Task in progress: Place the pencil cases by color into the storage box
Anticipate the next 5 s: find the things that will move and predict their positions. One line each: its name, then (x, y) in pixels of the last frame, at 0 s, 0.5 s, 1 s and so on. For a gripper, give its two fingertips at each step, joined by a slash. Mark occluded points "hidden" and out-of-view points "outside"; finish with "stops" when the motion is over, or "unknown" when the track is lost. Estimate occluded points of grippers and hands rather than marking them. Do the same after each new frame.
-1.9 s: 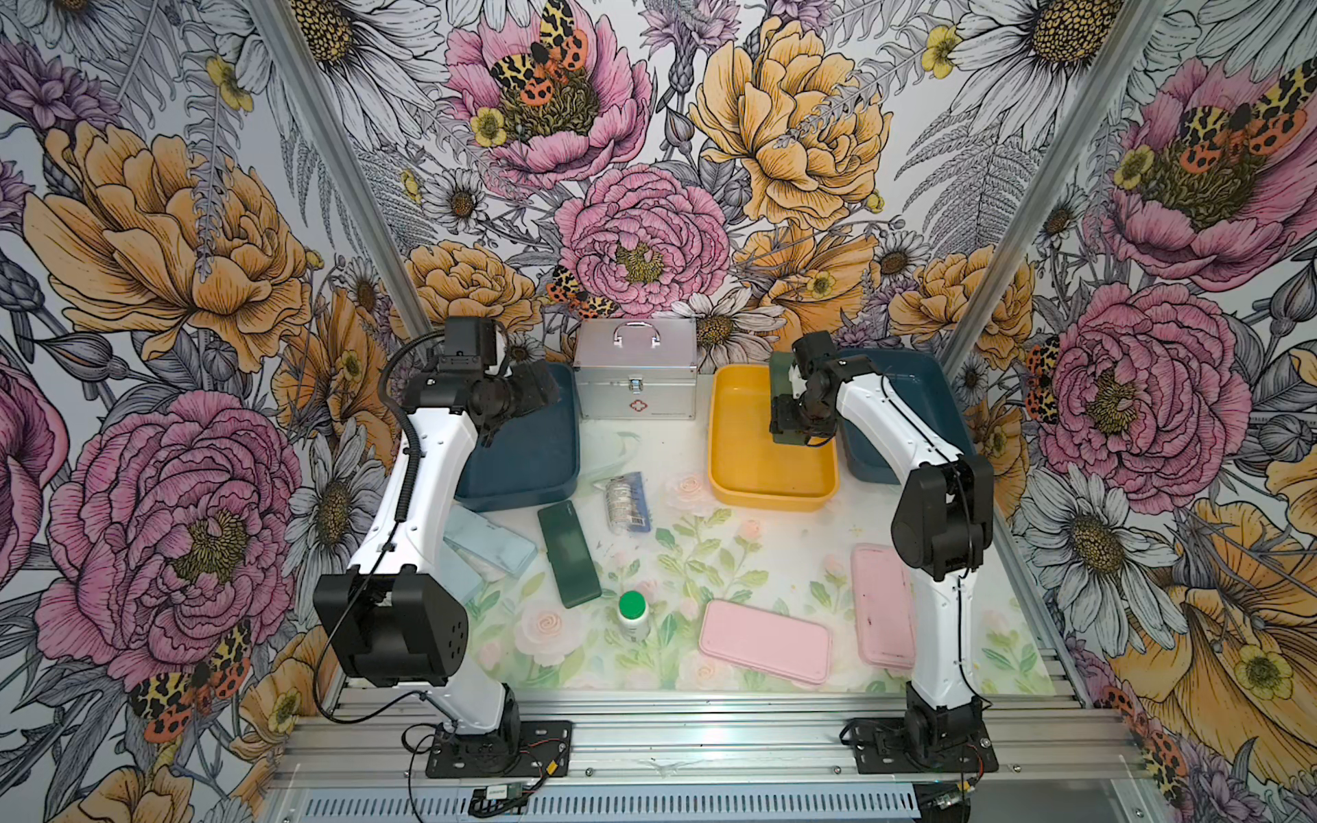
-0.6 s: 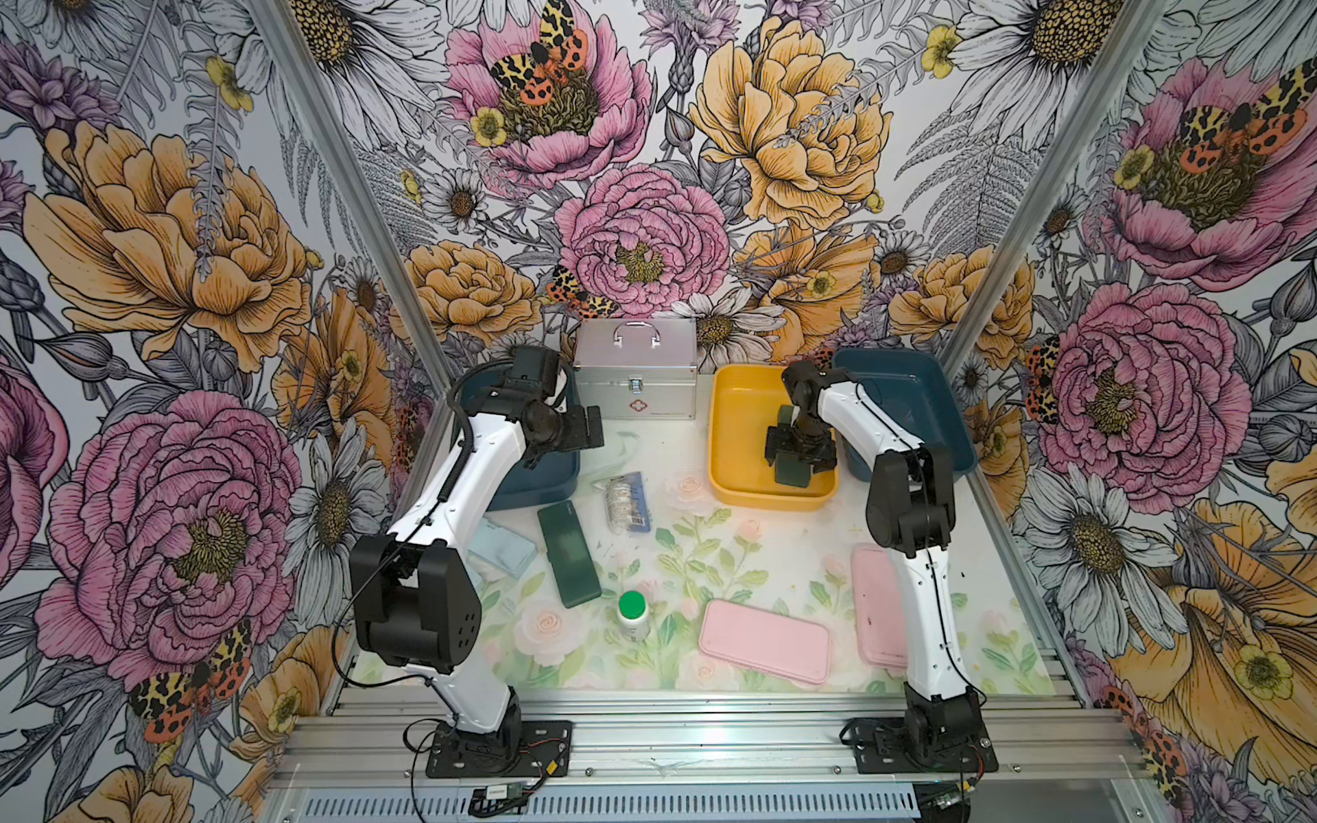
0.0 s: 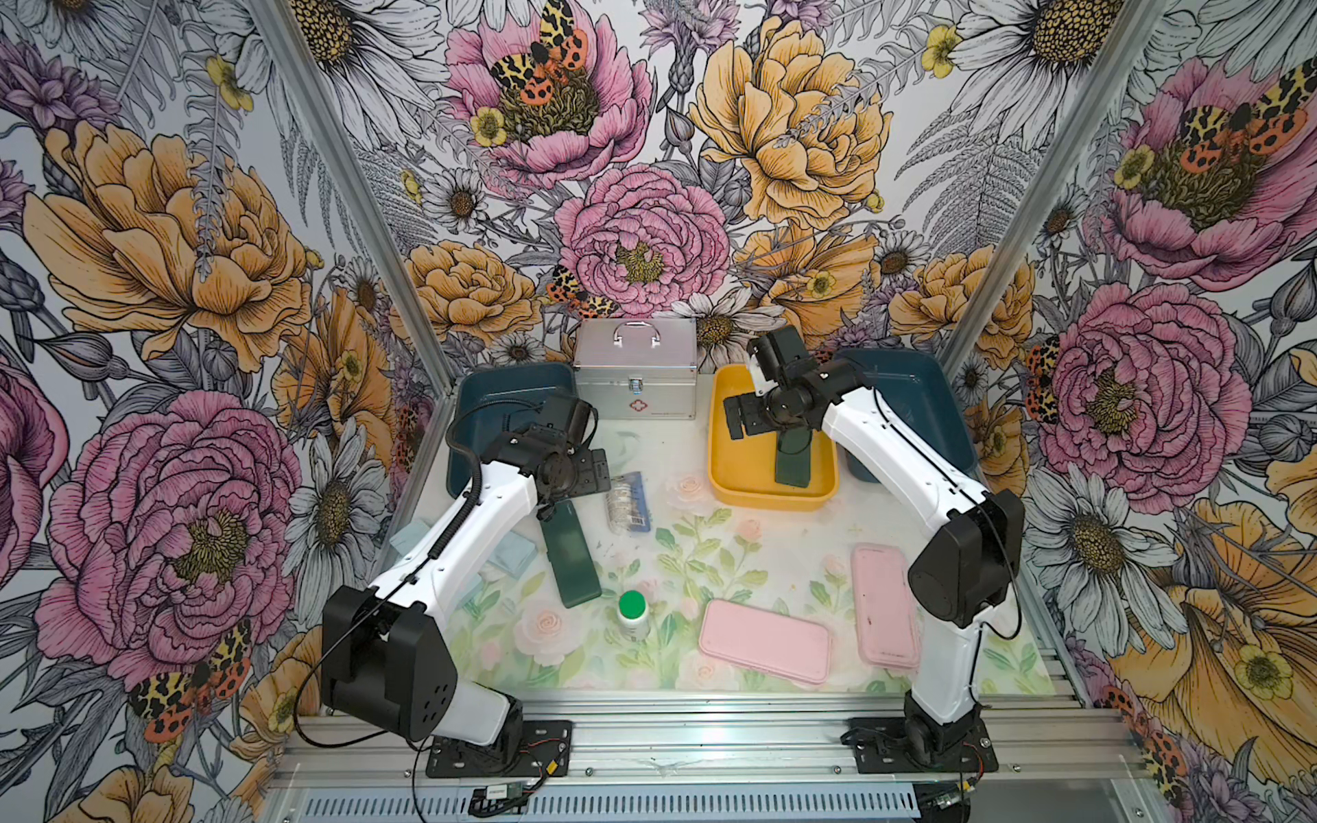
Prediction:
dark green pencil case: (568, 551) (568, 551) (568, 551) (573, 550) (585, 523) (620, 495) (660, 472) (684, 462) (692, 461) (706, 455) (734, 422)
left gripper: (607, 488)/(603, 453) (587, 543)/(543, 557) (597, 562)/(544, 583) (598, 567)/(549, 585) (613, 555)/(569, 569) (641, 536)/(601, 540) (673, 517)/(634, 511) (697, 506)/(659, 498) (711, 502)/(672, 497) (718, 494)/(685, 496) (642, 484)/(622, 459)
right gripper: (733, 436)/(728, 401) (733, 507)/(716, 472) (764, 519)/(749, 480) (769, 524)/(755, 485) (762, 514)/(749, 475) (725, 473)/(730, 441) (689, 437)/(710, 411) (681, 431)/(704, 407) (682, 430)/(705, 408) (696, 426)/(720, 409) (732, 392)/(760, 396)

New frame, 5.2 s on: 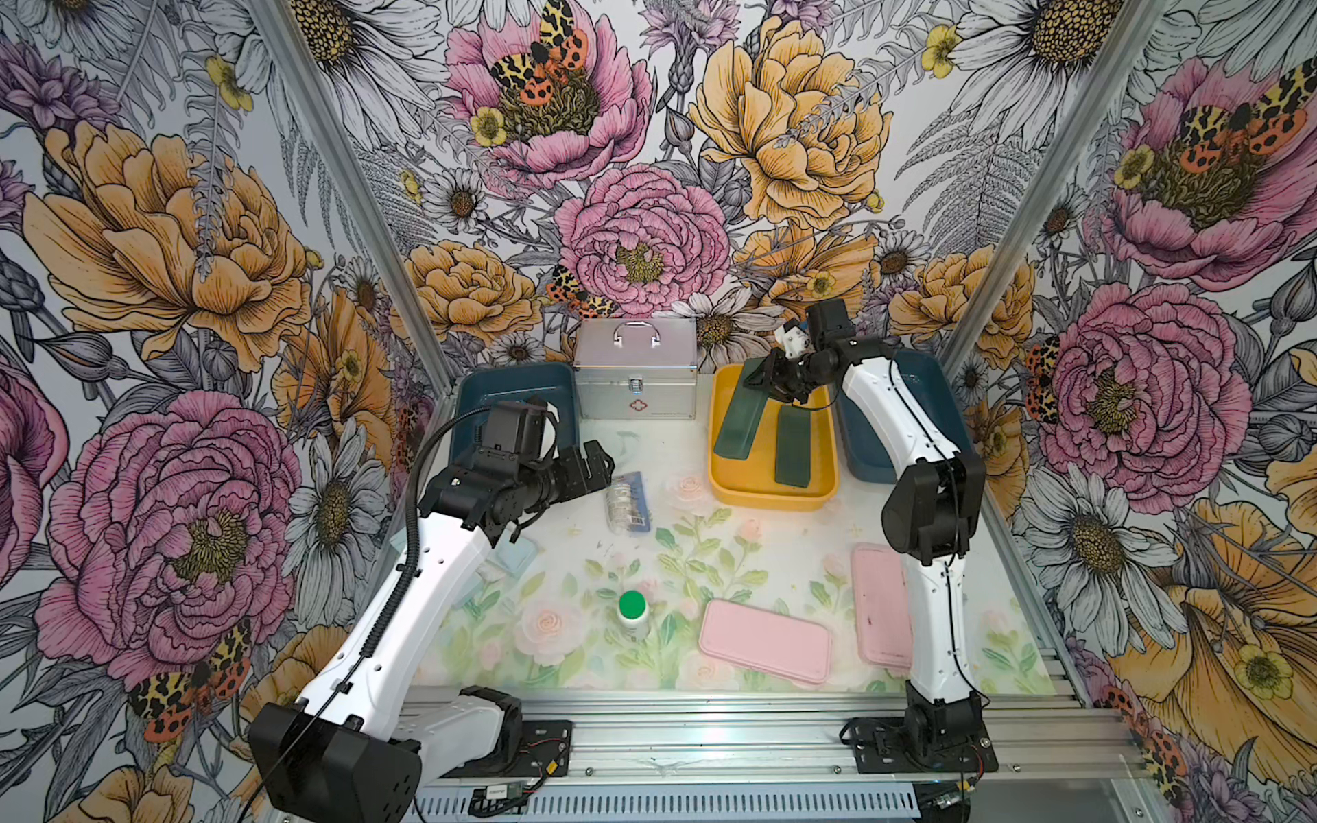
dark green pencil case: (745, 409) (747, 435) (744, 446) stops
left gripper: (611, 479)/(597, 444) (599, 476)/(585, 443) (593, 470)/(579, 437) (584, 468)/(570, 437) (561, 477)/(537, 462) (540, 505)/(481, 559) (547, 518)/(488, 574) (552, 518)/(497, 577) (552, 524)/(502, 578) (543, 533)/(504, 578) (549, 550)/(507, 599)
right gripper: (747, 379)/(776, 391) (750, 406)/(779, 417) (747, 418)/(777, 430) (748, 419)/(779, 434) (756, 408)/(784, 417) (731, 421)/(747, 393) (717, 476)/(721, 442) (731, 502)/(723, 467) (733, 503)/(725, 466) stops

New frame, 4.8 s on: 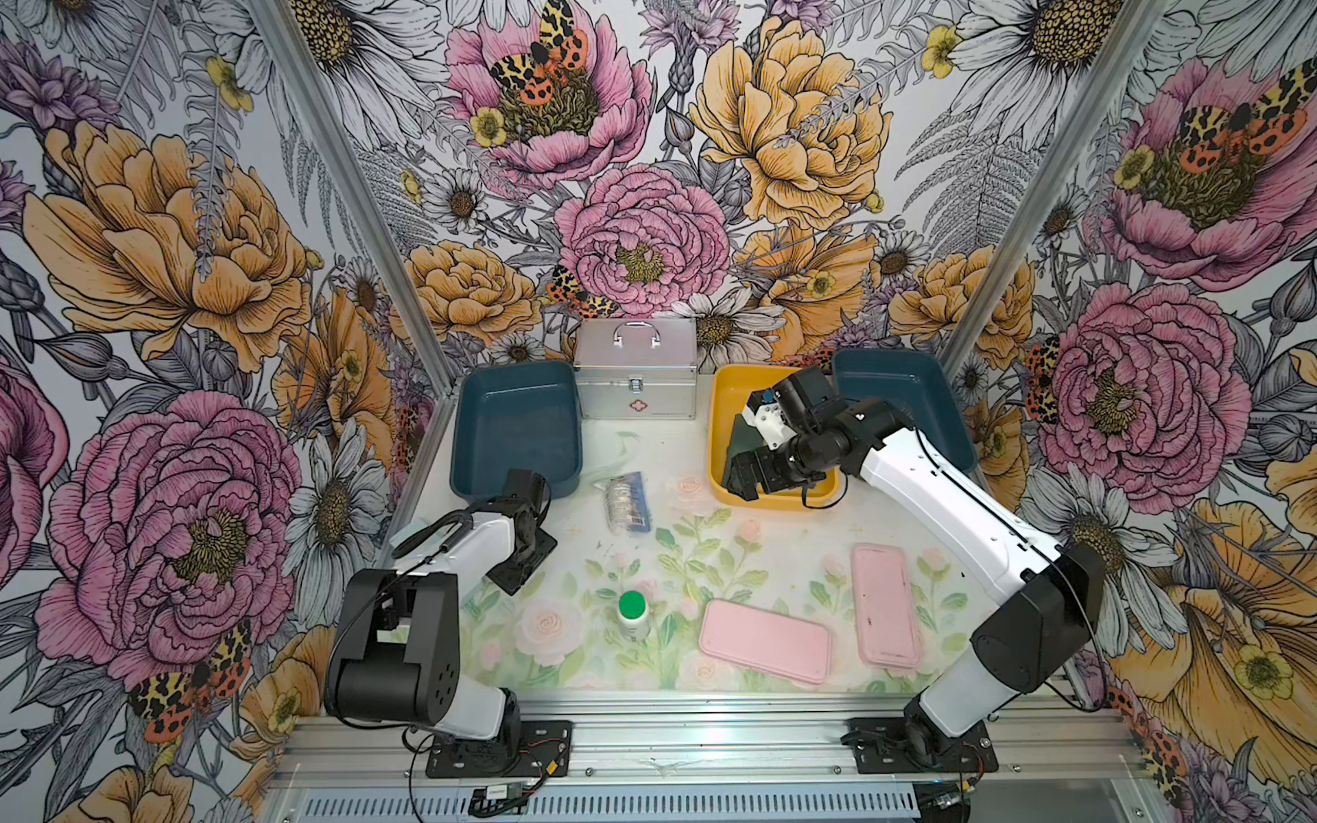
light blue pencil case: (484, 551) (480, 549) (498, 422) (518, 422) (534, 420) (544, 423) stops
left gripper: (552, 543)/(508, 591) (545, 560)/(506, 611) (541, 451)/(508, 473) (545, 437)/(510, 451) (556, 433)/(521, 441) (563, 437)/(528, 441) (569, 437)/(530, 441) (555, 423)/(516, 435) (506, 486)/(464, 519) (479, 528)/(435, 572) (475, 540)/(432, 581)
right gripper: (735, 496)/(731, 459) (737, 494)/(733, 457) (737, 492)/(733, 455) (731, 482)/(733, 445) (732, 465)/(737, 429) (736, 456)/(743, 421) (740, 456)/(748, 421) (747, 460)/(754, 425) (749, 484)/(747, 446) (749, 497)/(743, 458) (752, 503)/(747, 463)

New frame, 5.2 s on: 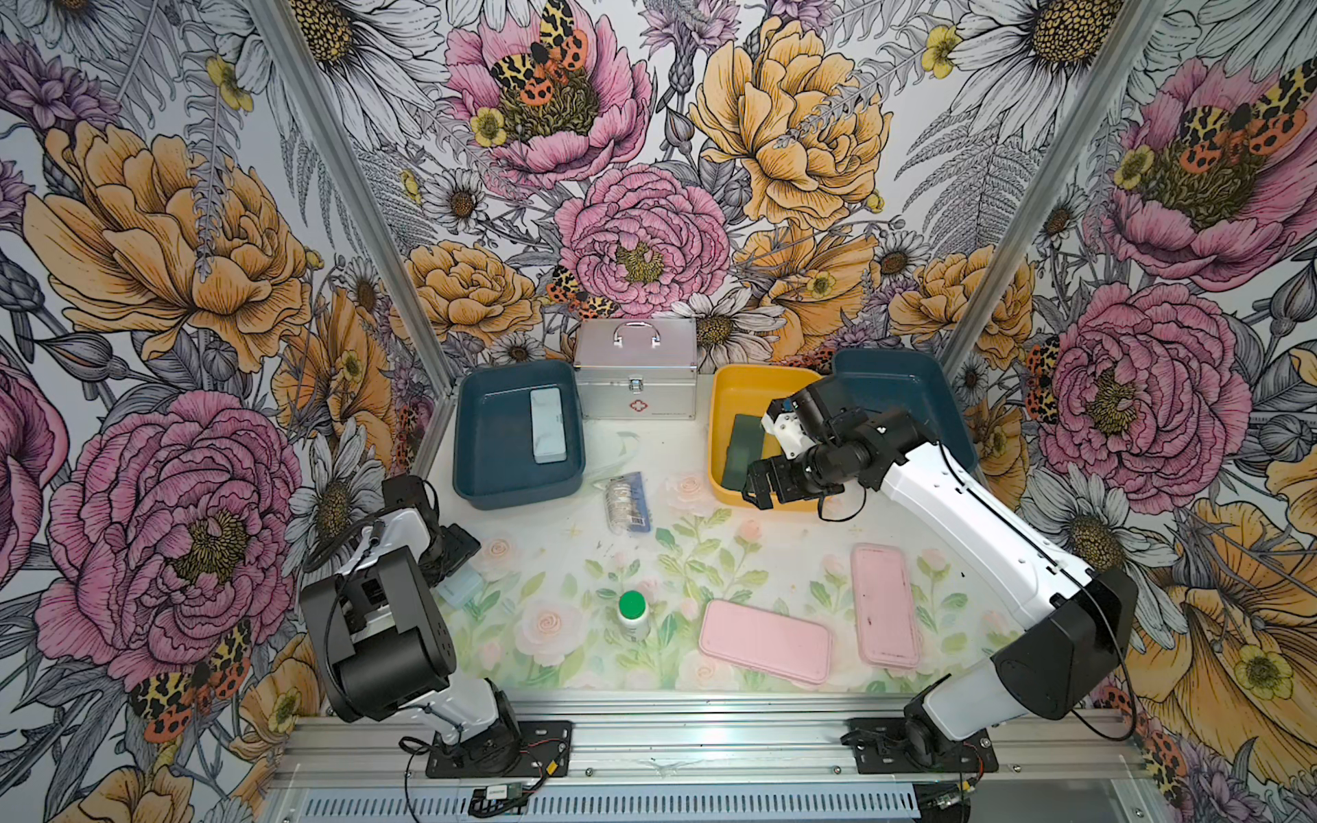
light blue pencil case: (436, 562) (436, 562) (436, 562) (438, 558) (459, 476) (488, 420) (498, 425) (507, 428) stops
left gripper: (475, 543)/(432, 582) (477, 543)/(434, 582) (480, 547)/(440, 584) (477, 548)/(440, 586) (490, 477)/(455, 503) (514, 427)/(478, 441) (522, 430)/(485, 438) (531, 432)/(490, 437) (538, 427)/(491, 434) (537, 403)/(501, 407) (544, 408)/(527, 375)
right gripper: (753, 506)/(749, 465) (755, 512)/(753, 471) (757, 516)/(755, 477) (757, 518)/(755, 479) (756, 514)/(755, 475) (753, 512)/(753, 473) (748, 517)/(748, 478) (744, 526)/(742, 489) (750, 559)/(743, 521) (761, 607)/(748, 568) (750, 643)/(729, 607)

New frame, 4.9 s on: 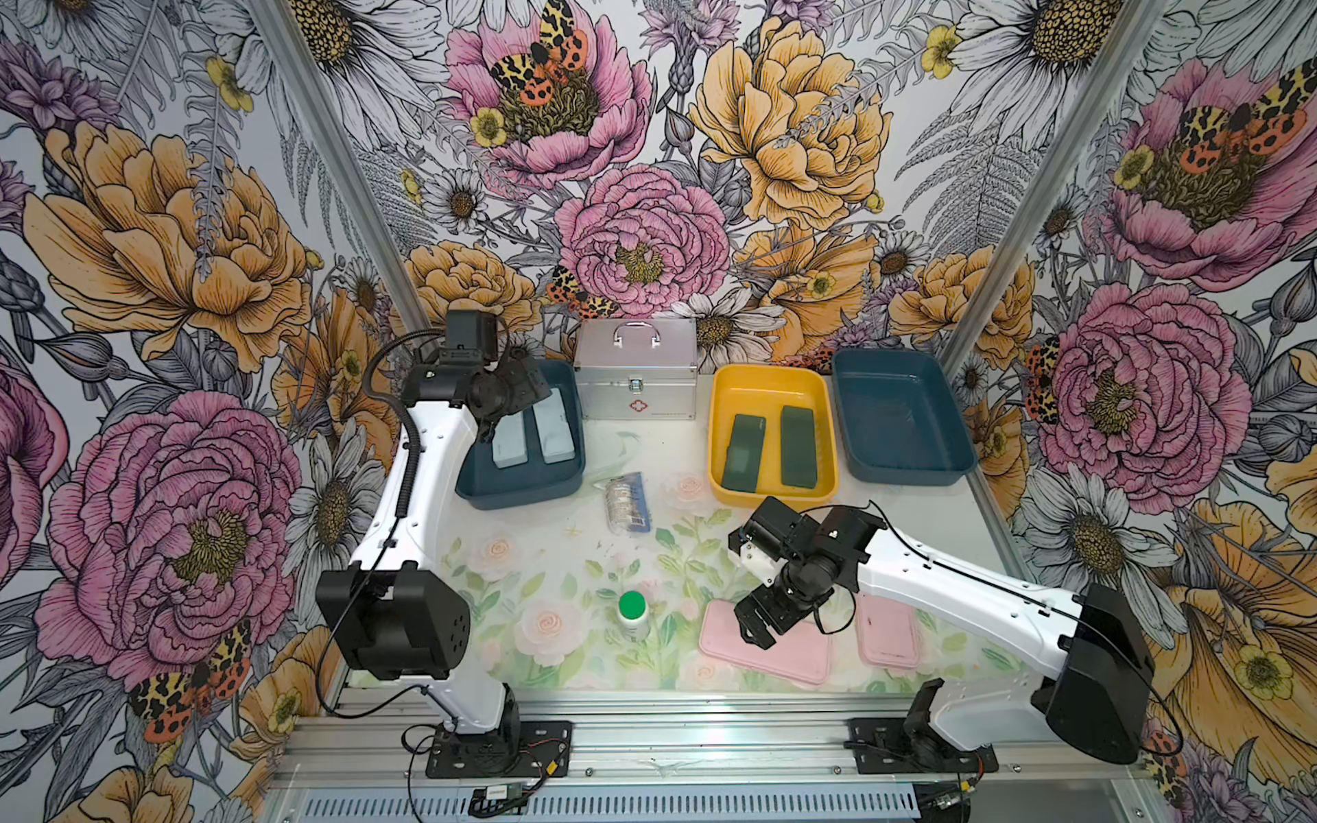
pink pencil case: (766, 642) (766, 642) (766, 642) (764, 641) (760, 639) (756, 636) (732, 569) (770, 464) (829, 411) (875, 407) (901, 414)
left gripper: (545, 395)/(529, 362) (541, 457)/(521, 420) (543, 492)/(521, 456) (544, 513)/(521, 478) (545, 513)/(523, 478) (547, 514)/(524, 479) (554, 501)/(533, 468) (564, 476)/(545, 441) (582, 460)/(565, 425) (623, 424)/(606, 391) (663, 407)/(646, 374)
right gripper: (757, 646)/(737, 609) (725, 634)/(708, 599) (732, 640)/(736, 603) (733, 644)/(750, 604) (723, 645)/(741, 603) (714, 646)/(732, 601) (693, 581)/(718, 538) (731, 460)/(766, 429) (793, 405)/(833, 384) (848, 389)/(892, 382) (879, 389)/(924, 389)

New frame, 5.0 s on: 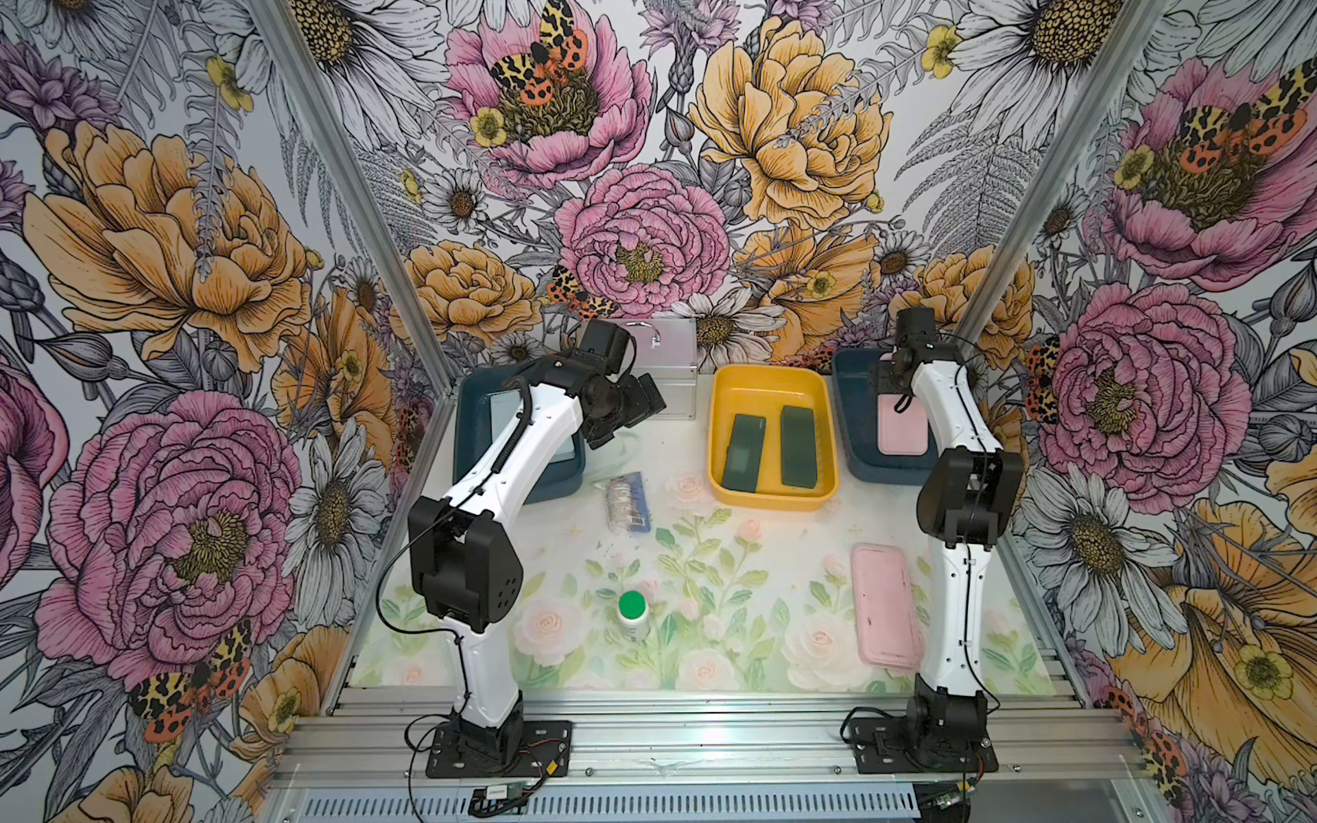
pink pencil case: (901, 414) (881, 426) (877, 426) (879, 425) (882, 421) (890, 427) stops
left gripper: (663, 407)/(646, 374) (665, 409)/(648, 379) (667, 414)/(650, 383) (667, 424)/(650, 393) (666, 427)/(650, 396) (665, 433)/(650, 402) (665, 436)/(650, 403) (655, 451)/(643, 417) (646, 465)/(636, 430) (617, 504)/(607, 465) (623, 556)/(613, 512)
right gripper: (879, 389)/(924, 389) (860, 401)/(905, 403) (856, 401)/(901, 411) (859, 400)/(906, 414) (864, 393)/(909, 410) (872, 393)/(916, 409) (879, 385)/(920, 399) (871, 405)/(916, 418) (864, 426)/(912, 436) (854, 516)/(905, 527) (852, 572)/(914, 584)

